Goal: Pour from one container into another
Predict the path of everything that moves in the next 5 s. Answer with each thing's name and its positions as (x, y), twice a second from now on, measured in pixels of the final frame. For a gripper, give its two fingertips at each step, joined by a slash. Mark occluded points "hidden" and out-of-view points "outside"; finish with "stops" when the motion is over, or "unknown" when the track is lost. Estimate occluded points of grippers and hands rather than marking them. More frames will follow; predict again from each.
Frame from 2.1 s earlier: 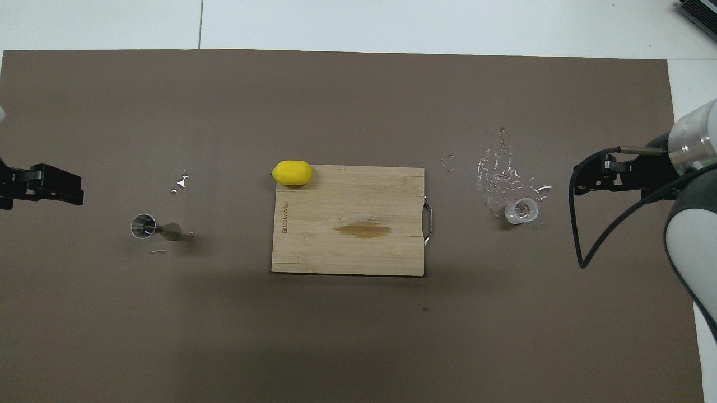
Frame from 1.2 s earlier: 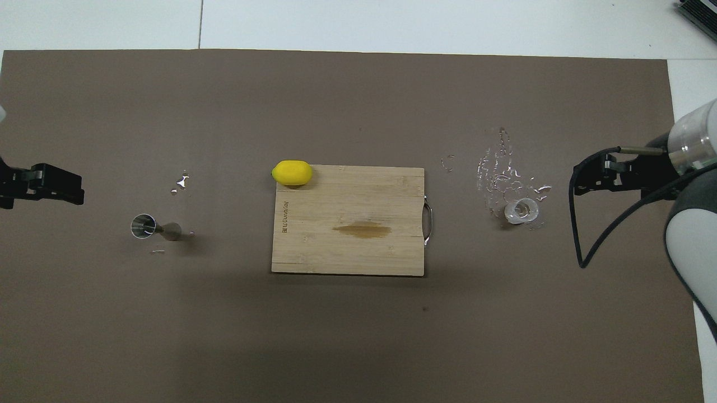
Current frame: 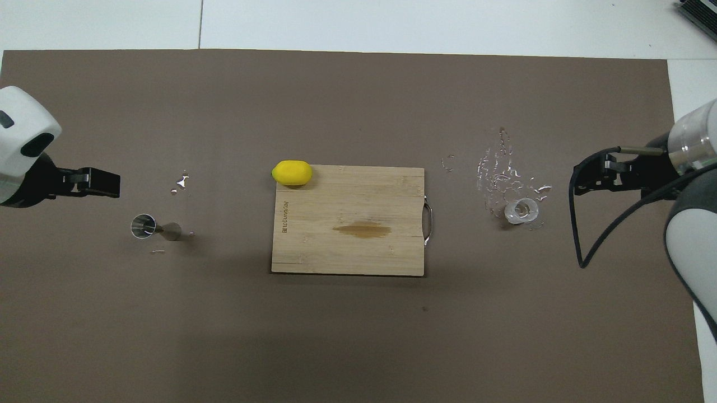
robot's left gripper: (118, 187)/(60, 189) (148, 187)/(93, 186) (183, 196)/(131, 191) (206, 208)/(156, 203) (186, 210)/(144, 198) (178, 212)/(151, 193) (145, 210)/(130, 182) (128, 203)/(125, 166) (112, 208)/(112, 166) (142, 243)/(145, 201) (137, 250)/(139, 207)

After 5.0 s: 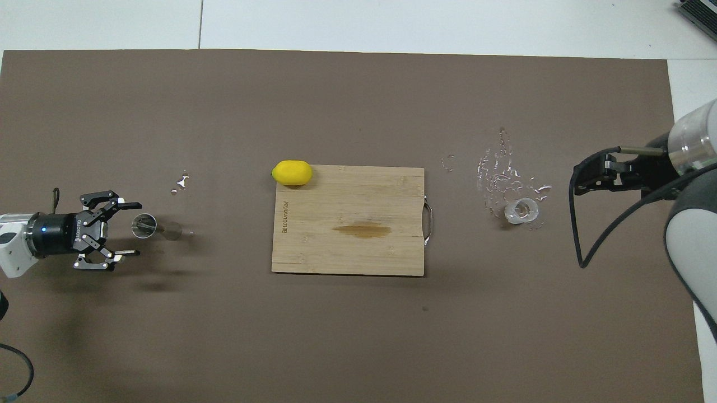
metal jigger: (156, 228) (156, 228) (156, 229) (161, 226) (201, 215) (262, 204) (315, 195) (347, 188) (371, 197) (384, 208) (389, 212)
robot's left gripper: (137, 250)/(139, 207) (139, 249)/(141, 206) (146, 248)/(147, 210) (151, 238)/(151, 215) (195, 219)/(198, 196) (247, 210)/(250, 188) (314, 195)/(314, 175) (346, 191)/(342, 170) (382, 207)/(377, 184) (392, 217)/(388, 195) (380, 220)/(371, 179)

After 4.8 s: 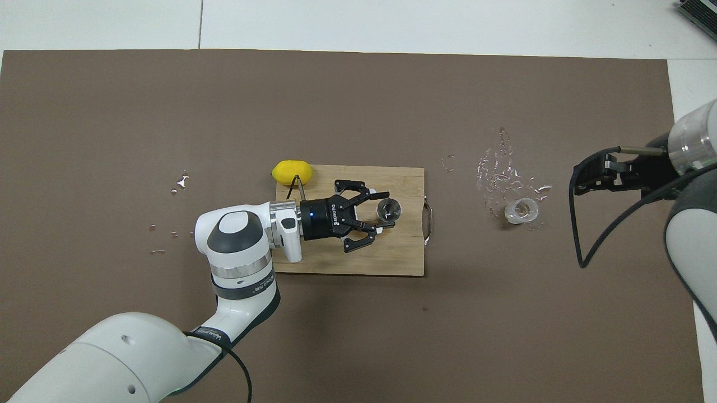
robot's left gripper: (390, 220)/(384, 190) (354, 217)/(345, 175) (256, 244)/(257, 201) (132, 264)/(143, 218) outside/(12, 195) outside outside (51, 210)/outside (38, 199)/outside (47, 194)/outside (89, 199)/(31, 210)
robot's right gripper: (640, 192)/(577, 185) (640, 192)/(577, 185) (644, 193)/(581, 185) (649, 193)/(591, 173) (616, 203)/(587, 158) (589, 206)/(579, 165) (561, 204)/(561, 170) (534, 215)/(535, 183) (528, 219)/(528, 188) (524, 217)/(523, 188) (515, 212)/(515, 192)

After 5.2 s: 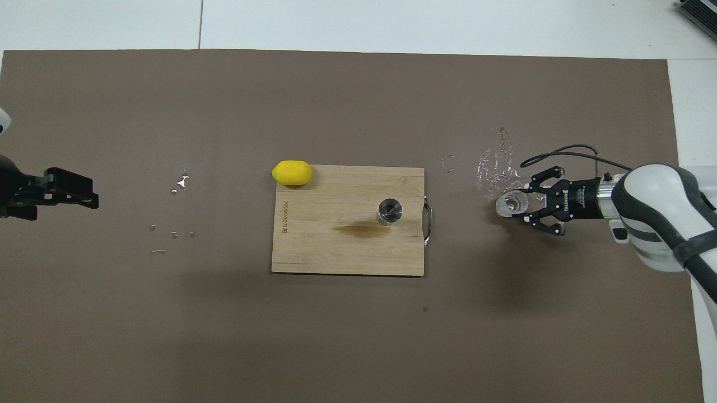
small clear glass: (512, 204) (501, 196) (461, 182) (430, 189) (410, 196) (407, 204) hidden hidden (429, 197) (483, 187) (504, 201)
robot's left gripper: (92, 201)/(35, 212) (83, 206)/(25, 219) (86, 202)/(29, 215) (87, 208)/(30, 221) (81, 207)/(22, 219) (62, 201)/outside stops
robot's right gripper: (511, 211)/(511, 191) (489, 195)/(489, 173) (445, 192)/(441, 168) (427, 200)/(417, 178) (422, 202)/(409, 181) (422, 205)/(406, 186) (422, 205)/(406, 186) (417, 210)/(402, 191) (440, 199)/(429, 178) (490, 192)/(481, 172) (510, 209)/(501, 190)

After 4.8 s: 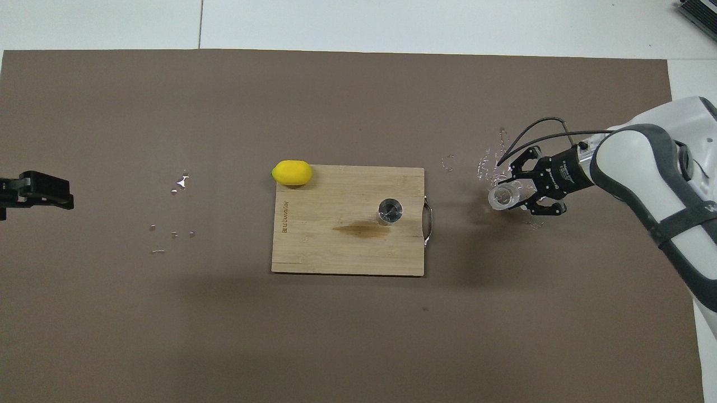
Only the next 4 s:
small clear glass: (504, 196) (503, 213) (511, 222) stops
robot's right gripper: (508, 202)/(499, 183) (508, 219)/(498, 201) (516, 226)/(505, 209) (544, 232)/(520, 203) (597, 203)/(564, 177) (584, 179)/(536, 169) (624, 168)/(564, 160) (636, 185)/(574, 178) (637, 190)/(576, 181)

